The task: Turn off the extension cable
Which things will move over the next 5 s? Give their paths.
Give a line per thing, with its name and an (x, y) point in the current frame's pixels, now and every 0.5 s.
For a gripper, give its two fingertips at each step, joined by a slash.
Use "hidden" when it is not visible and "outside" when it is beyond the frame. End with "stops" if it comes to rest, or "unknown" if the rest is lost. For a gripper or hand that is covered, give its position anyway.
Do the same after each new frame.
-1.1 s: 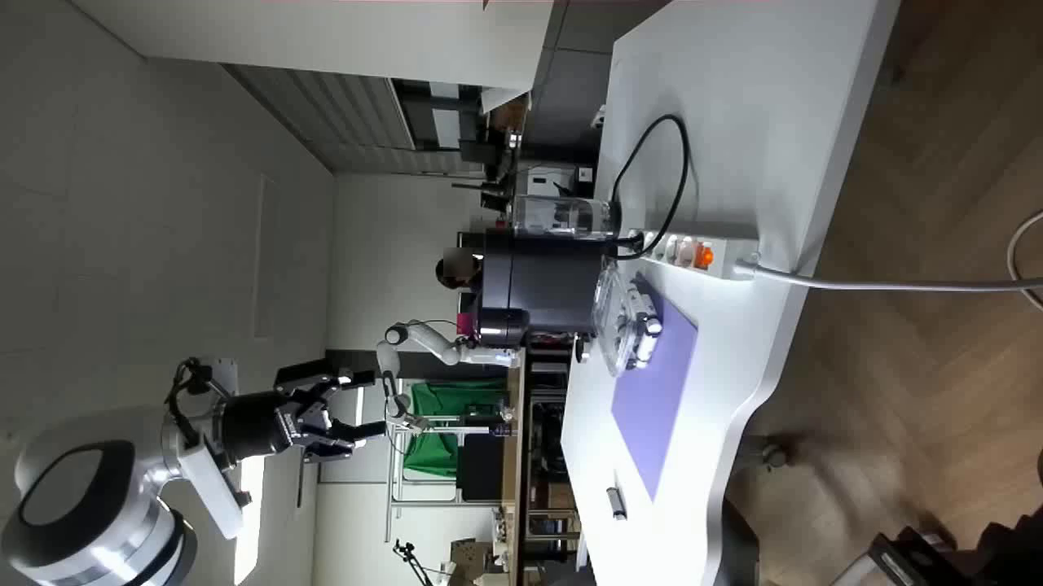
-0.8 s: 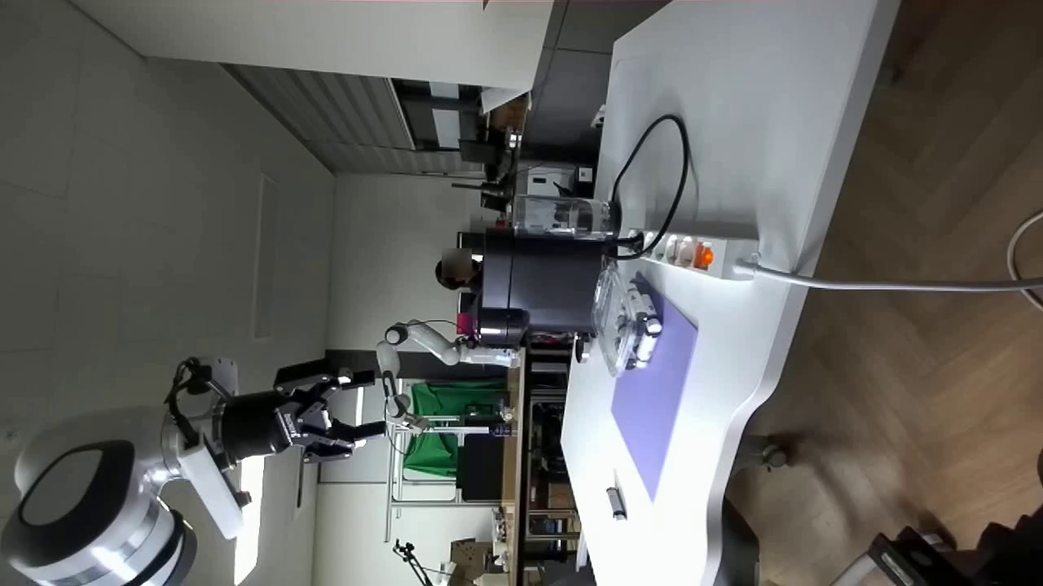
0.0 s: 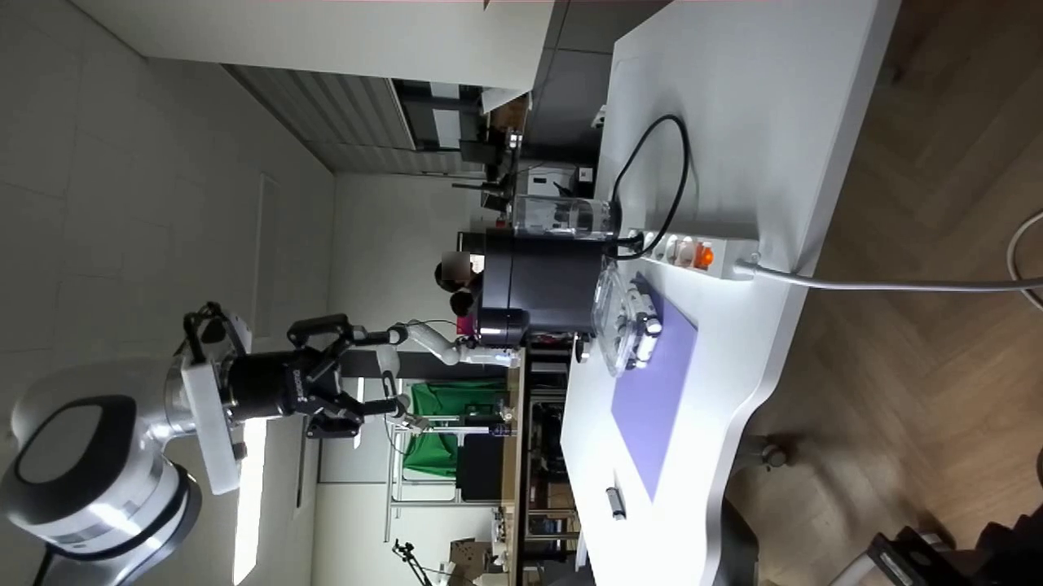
gripper: (388, 337)/(395, 400) (421, 259)/(425, 334) (423, 255)/(427, 329) (476, 230)/(475, 305) (580, 209)/(573, 257) (632, 235)/(629, 244) (652, 249)/(652, 249) (666, 253)/(666, 253) (680, 259)/(680, 260) (681, 260)/(681, 261) (696, 257)/(696, 258)

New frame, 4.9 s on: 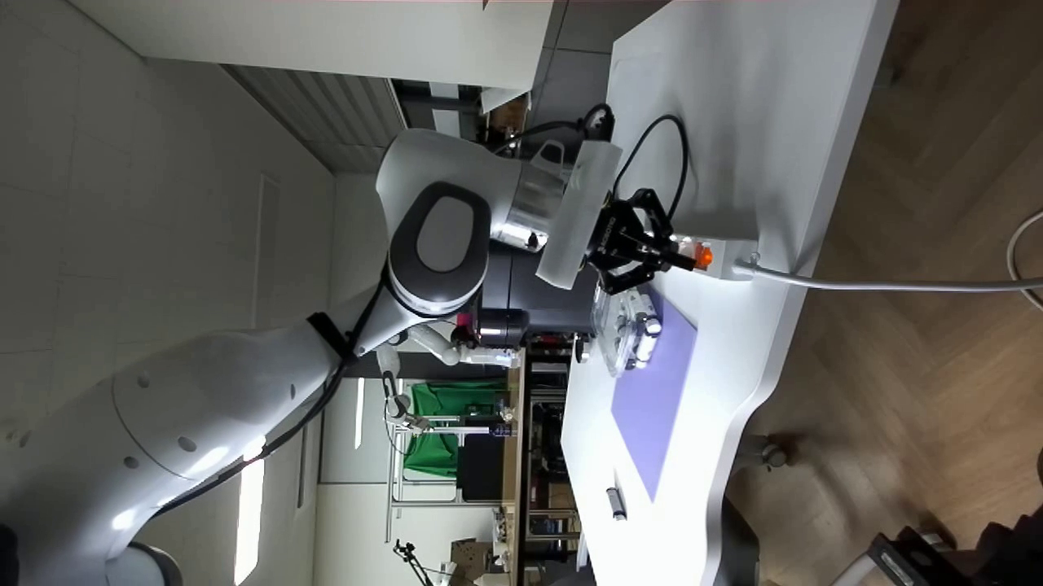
gripper: (693, 261)/(693, 262) (696, 255)/(696, 256) (706, 261)/(706, 261) (707, 261)/(706, 262) (707, 261)/(707, 262) (710, 252)/(710, 252) (710, 245)/(710, 246) (702, 255)/(702, 255) (662, 242)/(661, 248) (649, 218)/(639, 262) (643, 200)/(627, 272)

